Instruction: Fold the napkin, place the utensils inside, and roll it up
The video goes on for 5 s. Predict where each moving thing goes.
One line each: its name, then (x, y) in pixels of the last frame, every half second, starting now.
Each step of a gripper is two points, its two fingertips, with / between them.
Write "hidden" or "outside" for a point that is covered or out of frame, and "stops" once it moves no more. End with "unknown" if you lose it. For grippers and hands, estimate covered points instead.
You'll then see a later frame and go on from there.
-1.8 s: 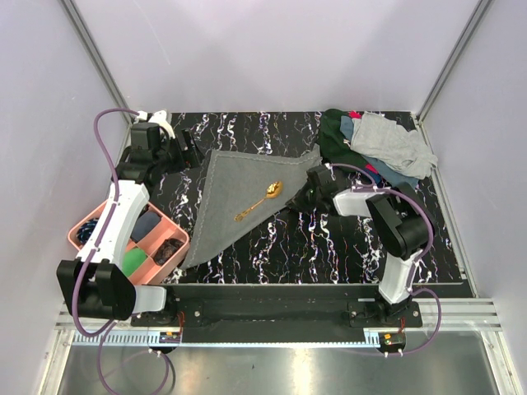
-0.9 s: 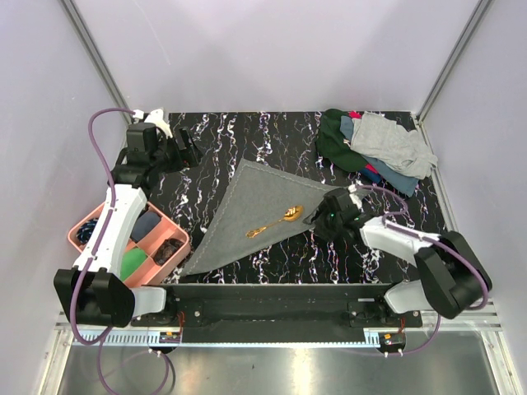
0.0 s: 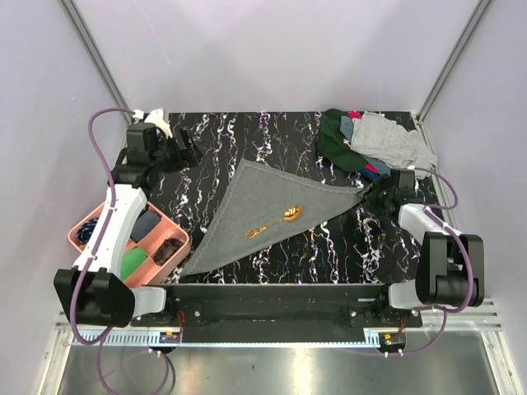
grey cloth napkin: (264, 211) (264, 211) (264, 211) (264, 211) (264, 211) (264, 211) (262, 212) (258, 213) (253, 214) stops
robot's right gripper: (358, 194)/(366, 205) (360, 190)/(368, 200) (361, 194)/(366, 201) (363, 193)/(367, 197) (366, 196)/(366, 196) (366, 195)/(366, 195) (353, 180)/(353, 180) (307, 190)/(307, 190) (279, 201)/(279, 201) (263, 210)/(263, 210) (253, 220)/(253, 220)

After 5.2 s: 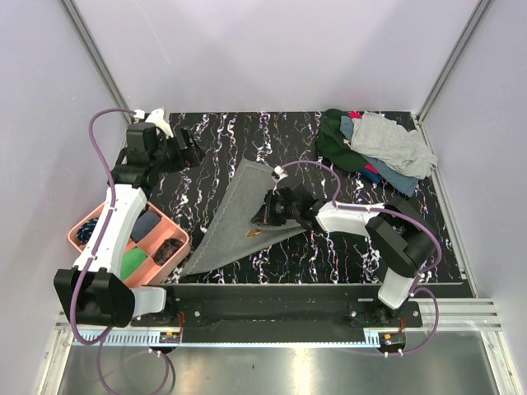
grey cloth napkin: (250, 216) (250, 216) (250, 216) (250, 216) (250, 216) (256, 215) (274, 212) (291, 212) (308, 211) stops
robot's left gripper: (179, 159)/(203, 154) (179, 159)/(203, 154) (179, 159)/(203, 154) (180, 160)/(204, 154) (180, 160)/(204, 154) (180, 160)/(204, 154) (186, 161)/(210, 156) (197, 162)/(222, 159) (197, 179)/(221, 175) (198, 199)/(222, 194) (199, 201)/(223, 196)
robot's right gripper: (253, 221)/(253, 221) (241, 225)/(254, 224) (275, 199)/(289, 199) (290, 192)/(301, 194) (291, 194)/(296, 195) (295, 196)/(295, 196) (323, 203)/(323, 203) (357, 208)/(357, 208) (352, 203)/(367, 212) (350, 202)/(367, 212) (354, 208)/(368, 219)

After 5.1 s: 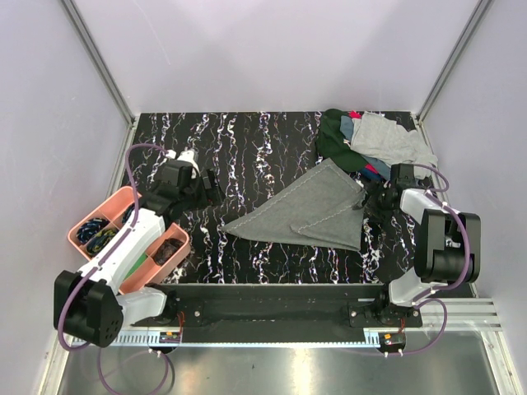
grey cloth napkin: (310, 211) (310, 211) (313, 215) (316, 220) (316, 220) (316, 220) (316, 220) (317, 220) (320, 219) (323, 219) (328, 219)
robot's left gripper: (199, 201)/(224, 196) (201, 200)/(225, 195) (211, 195)/(233, 189) (213, 217)/(234, 210) (218, 227)/(232, 219) (223, 226)/(233, 219) (225, 227)/(230, 223) (229, 226)/(229, 226) (234, 221)/(234, 221) (290, 204)/(290, 204) (328, 228)/(328, 228)
robot's right gripper: (354, 208)/(368, 219) (360, 214)/(361, 215) (363, 223)/(363, 223) (362, 221)/(373, 231) (362, 208)/(373, 218) stops

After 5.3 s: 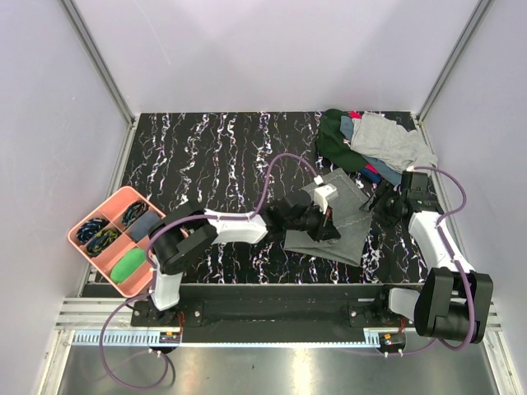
grey cloth napkin: (331, 219) (332, 218) (332, 218) (333, 218) (333, 218) (333, 218) (333, 218) (333, 218) (332, 218) (332, 218) (319, 216)
robot's left gripper: (340, 235)/(340, 235) (349, 244)/(349, 244) (355, 247)/(355, 247) (354, 255)/(354, 255) (356, 251)/(356, 251) (355, 247)/(362, 257) (353, 230)/(366, 249) (279, 213)/(296, 217) (290, 216)/(302, 216) (301, 218)/(301, 218) (286, 214)/(286, 214)
robot's right gripper: (361, 208)/(374, 218) (360, 211)/(373, 221) (360, 212)/(373, 222) (360, 213)/(373, 223) (359, 213)/(372, 223) (359, 213)/(372, 223) (360, 213)/(377, 227) (351, 232)/(367, 249) (351, 231)/(365, 248) (351, 229)/(365, 245) (342, 231)/(358, 245)

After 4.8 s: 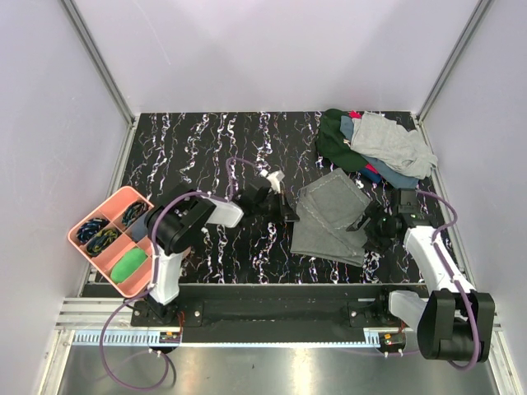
grey cloth napkin: (332, 218) (301, 212) (292, 210) stops
robot's left gripper: (298, 218)/(298, 218) (263, 208)/(263, 208) (256, 210)/(264, 208) (249, 209)/(265, 206) (249, 228)/(263, 223) (251, 237)/(262, 233) (255, 239)/(258, 238) (259, 241)/(259, 241) (254, 244)/(254, 244) (257, 241)/(258, 241) (255, 246)/(263, 242)
robot's right gripper: (347, 229)/(362, 244) (328, 232)/(346, 243) (314, 231)/(331, 239) (316, 240)/(322, 242) (319, 246)/(319, 246) (319, 246)/(319, 246) (319, 246)/(319, 246) (319, 231)/(328, 234) (272, 244)/(290, 230) (271, 241)/(291, 228) (283, 249)/(300, 241)

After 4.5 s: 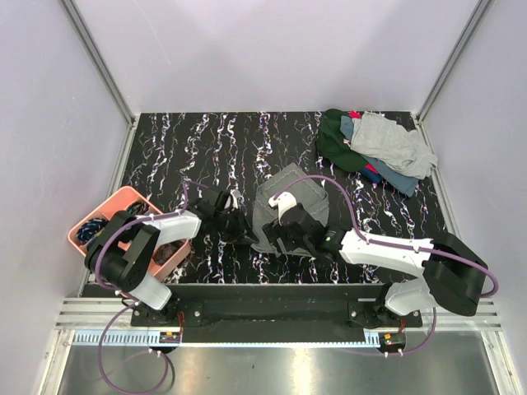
robot's left gripper: (257, 241)/(258, 241) (254, 246)/(263, 242) (254, 253)/(264, 248) (259, 251)/(259, 251) (259, 244)/(259, 244) (259, 240)/(259, 240) (256, 237)/(256, 237) (254, 238)/(258, 236) (240, 235)/(249, 230) (231, 228)/(248, 226) (235, 219)/(253, 222)
robot's right gripper: (271, 242)/(291, 229) (285, 248)/(301, 241) (292, 246)/(306, 242) (288, 247)/(308, 240) (267, 256)/(284, 236) (258, 254)/(273, 235) (271, 247)/(282, 235) (276, 245)/(278, 243) (277, 244)/(277, 244) (270, 239)/(270, 239) (268, 243)/(268, 243)

